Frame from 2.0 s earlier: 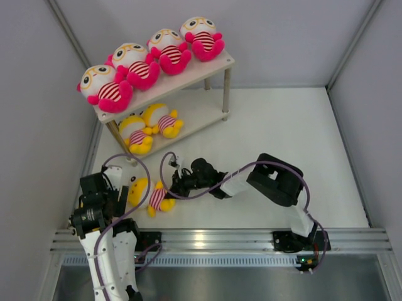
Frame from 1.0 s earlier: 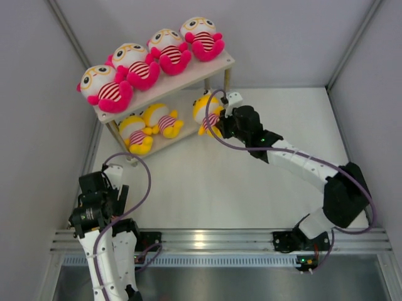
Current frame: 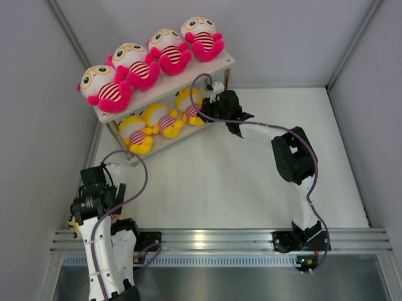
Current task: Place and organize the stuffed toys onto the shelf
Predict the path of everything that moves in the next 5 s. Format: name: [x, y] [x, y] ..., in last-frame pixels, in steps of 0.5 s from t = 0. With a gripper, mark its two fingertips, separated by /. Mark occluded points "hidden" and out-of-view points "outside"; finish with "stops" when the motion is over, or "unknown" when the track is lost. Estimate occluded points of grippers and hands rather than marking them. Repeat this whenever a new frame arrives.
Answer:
yellow striped stuffed toy: [95, 216] [95, 216] [95, 216] [93, 219] [96, 217] [106, 193] [107, 188] [108, 188] [111, 188] [150, 187] [190, 126]
robot's left gripper: [92, 205]/[114, 208] [85, 205]/[110, 209] [77, 206]/[102, 204] [67, 225]/[91, 217] [89, 222]/[91, 221] [94, 195]/[95, 195] [98, 191]/[100, 191] [99, 191]/[100, 191] [99, 191]/[100, 191] [85, 186]/[107, 189] [85, 186]/[107, 188]
robot's right gripper: [197, 114]/[202, 113] [196, 118]/[207, 112] [197, 115]/[209, 108] [198, 114]/[211, 108] [202, 115]/[214, 108] [169, 153]/[173, 136] [135, 179]/[136, 160] [121, 189]/[122, 171] [122, 184]/[122, 183] [162, 179]/[163, 178] [203, 125]/[203, 124]

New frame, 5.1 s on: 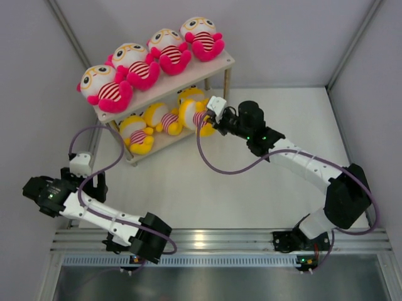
yellow striped stuffed toy: [194, 105] [193, 105] [188, 107] [182, 109] stops
yellow striped stuffed toy: [197, 117] [205, 92] [204, 94] [202, 99] [206, 98] [209, 98] [209, 98] [205, 95] stops
robot's left gripper: [85, 186]/[107, 188] [85, 185]/[107, 188] [85, 185]/[107, 188] [85, 185]/[107, 188] [85, 186]/[107, 189] [86, 187]/[108, 190] [86, 188]/[108, 191] [86, 188]/[108, 191] [90, 193]/[111, 194] [94, 199]/[111, 197] [107, 187]/[125, 187]
robot's right gripper: [207, 117]/[207, 116] [213, 93]/[213, 93] [208, 100]/[208, 99] [210, 98]/[211, 97] [210, 107]/[219, 97] [216, 102]/[229, 96] [216, 115]/[221, 115] [212, 108]/[219, 108] [219, 110]/[237, 108] [268, 115]/[289, 119] [278, 118]/[299, 123]

